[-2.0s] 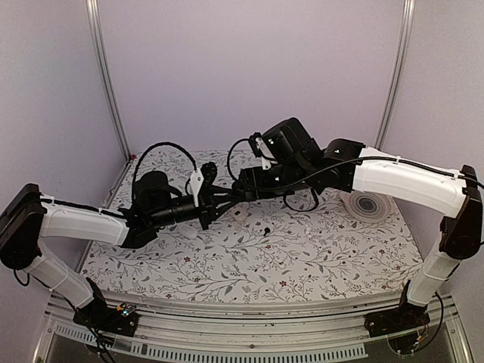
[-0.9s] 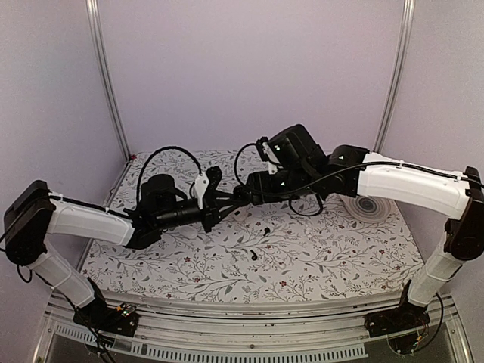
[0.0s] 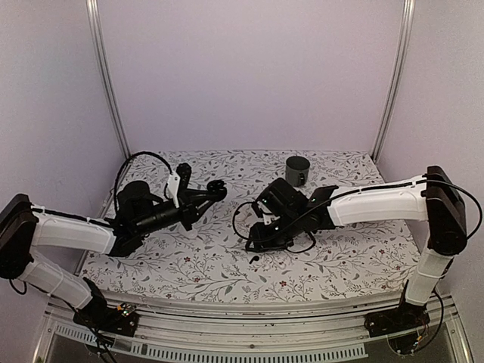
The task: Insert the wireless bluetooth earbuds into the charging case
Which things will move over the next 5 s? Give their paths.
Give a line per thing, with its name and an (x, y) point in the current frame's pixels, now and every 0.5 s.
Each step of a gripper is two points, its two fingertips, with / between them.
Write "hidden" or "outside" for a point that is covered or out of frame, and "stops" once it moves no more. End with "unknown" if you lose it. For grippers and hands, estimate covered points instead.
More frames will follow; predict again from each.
black charging case: (216, 190) (208, 188) (205, 187) stops
robot's left gripper: (212, 195)/(215, 198) (204, 191)/(206, 194) (201, 191)/(204, 194) stops
robot's right gripper: (246, 249)/(259, 248) (244, 258)/(258, 260) (244, 259)/(259, 261) (246, 255)/(262, 255) (248, 255)/(258, 248) (250, 256)/(259, 248) (249, 259)/(257, 251) (251, 260)/(258, 252) stops

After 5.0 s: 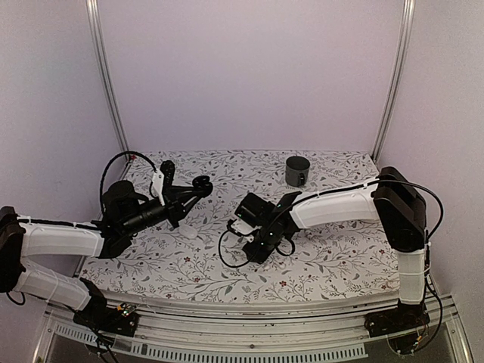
black charging case: (203, 186) (203, 186) (203, 188) (205, 191) (213, 192) (227, 193) (210, 197) (184, 184) (162, 165) stops
black earbud: hidden hidden hidden hidden hidden (221, 238) (205, 240) (203, 240) (203, 240) (203, 240) hidden
robot's left gripper: (198, 191)/(201, 193) (198, 191)/(201, 194) (199, 193)/(202, 195) (201, 195)/(203, 197) (209, 201)/(211, 204) (225, 198)/(225, 201) (205, 204)/(207, 206) (180, 189)/(183, 191) (159, 169)/(162, 169) stops
robot's right gripper: (249, 260)/(255, 254) (250, 260)/(255, 255) (251, 259)/(255, 255) (248, 244)/(253, 241) (247, 202)/(252, 199) (237, 179)/(242, 175) (254, 202)/(262, 198) (234, 225)/(244, 221) (198, 230)/(207, 224) (200, 239)/(208, 233) (199, 240)/(205, 235)

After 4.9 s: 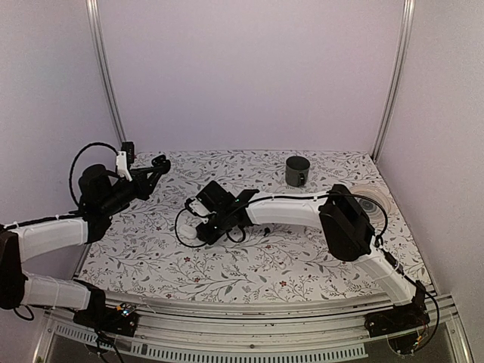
black charging case: (161, 165) (166, 167) (196, 186) (218, 190) (231, 184) (235, 182) (235, 178) (234, 175) (234, 172) stops
robot's left gripper: (159, 169)/(162, 170) (161, 171)/(164, 172) (192, 190)/(194, 192) (214, 197)/(216, 200) (228, 189)/(229, 192) (230, 183)/(230, 187) (231, 181)/(231, 184) (231, 179)/(230, 182) (230, 176)/(230, 179) stops
robot's right gripper: (199, 239)/(205, 234) (205, 240)/(207, 238) (245, 232)/(247, 231) (245, 188)/(247, 187) (242, 167)/(244, 167) (239, 166)/(240, 165) (236, 165)/(237, 164) (236, 163)/(237, 162) stops

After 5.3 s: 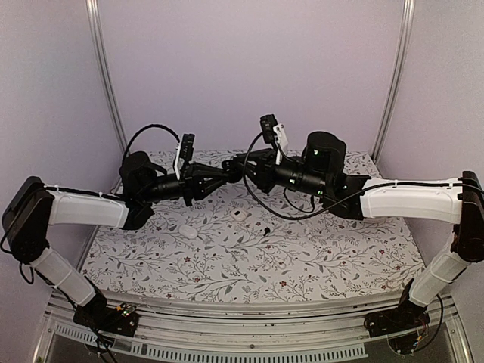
black charging case: (232, 171) (230, 168) (231, 171) (231, 174) (230, 174) (230, 174) (230, 176) (231, 177) (231, 180) stops
robot's left gripper: (227, 174)/(228, 177) (226, 171)/(226, 174) (226, 175)/(227, 178) (225, 180)/(227, 183) (225, 179)/(226, 182) (225, 177)/(227, 181) (227, 181)/(229, 184) (226, 179)/(228, 183) (226, 185)/(228, 189) stops
robot's right gripper: (233, 162)/(236, 160) (231, 163)/(236, 160) (231, 166)/(237, 163) (236, 167)/(242, 164) (241, 160)/(246, 159) (222, 169)/(230, 168) (220, 169)/(228, 169) (223, 172)/(232, 171) (221, 179)/(232, 177) (224, 180)/(235, 179) (228, 180)/(234, 180)

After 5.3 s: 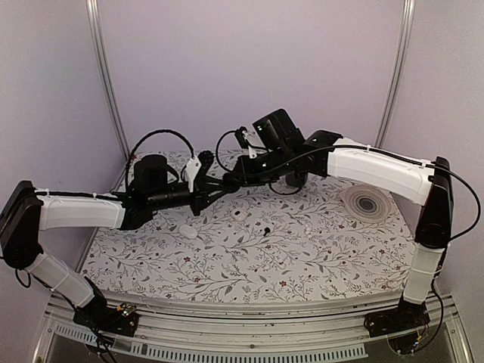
black charging case: (231, 182) (230, 184) (229, 178) (229, 182) (232, 186) (235, 189) (235, 190) (237, 198) (239, 207) (240, 211) (240, 213)
black earbud: hidden hidden (231, 175) (231, 180) (234, 184) (236, 186) hidden hidden hidden hidden hidden
robot's left gripper: (226, 186)/(229, 190) (226, 188)/(228, 192) (224, 181)/(227, 186) (222, 187)/(225, 192) (227, 191)/(229, 196) (230, 193)/(232, 198) (230, 194)/(232, 199) (232, 198)/(234, 203) (236, 214)/(238, 219) (236, 216)/(238, 221) (236, 218)/(239, 222)
robot's right gripper: (231, 179)/(235, 179) (235, 181)/(238, 181) (243, 183)/(245, 185) (245, 181)/(247, 182) (246, 178)/(247, 179) (241, 188)/(243, 189) (238, 193)/(240, 194) (239, 197)/(241, 198) (242, 211)/(245, 212) stops

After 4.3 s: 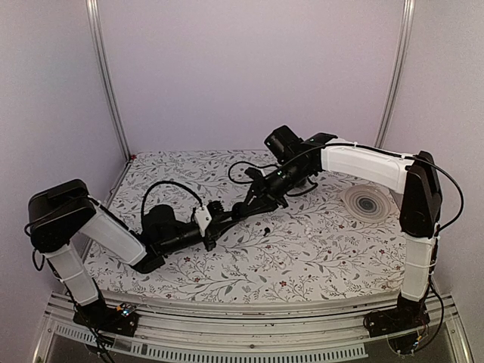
black charging case: (240, 211) (240, 212) (240, 215) (240, 214) (238, 209) (234, 203) (236, 201) (233, 196) (237, 194) stops
black earbud: hidden hidden hidden (242, 211) (240, 207) (236, 200) (237, 198) (235, 193) (239, 192) stops
robot's left gripper: (236, 216)/(238, 221) (236, 216)/(238, 221) (237, 219)/(239, 224) (236, 220)/(238, 224) (234, 214)/(237, 218) (229, 207)/(231, 211) (231, 205)/(233, 209) (228, 199)/(230, 204) (230, 198)/(232, 203) stops
robot's right gripper: (243, 212)/(246, 214) (242, 211)/(246, 214) (243, 212)/(250, 216) (243, 212)/(251, 217) (252, 207)/(261, 211) (257, 197)/(268, 200) (256, 194)/(269, 196) (253, 186)/(271, 189) (251, 185)/(270, 187) (243, 188)/(263, 186) (244, 192)/(264, 192)

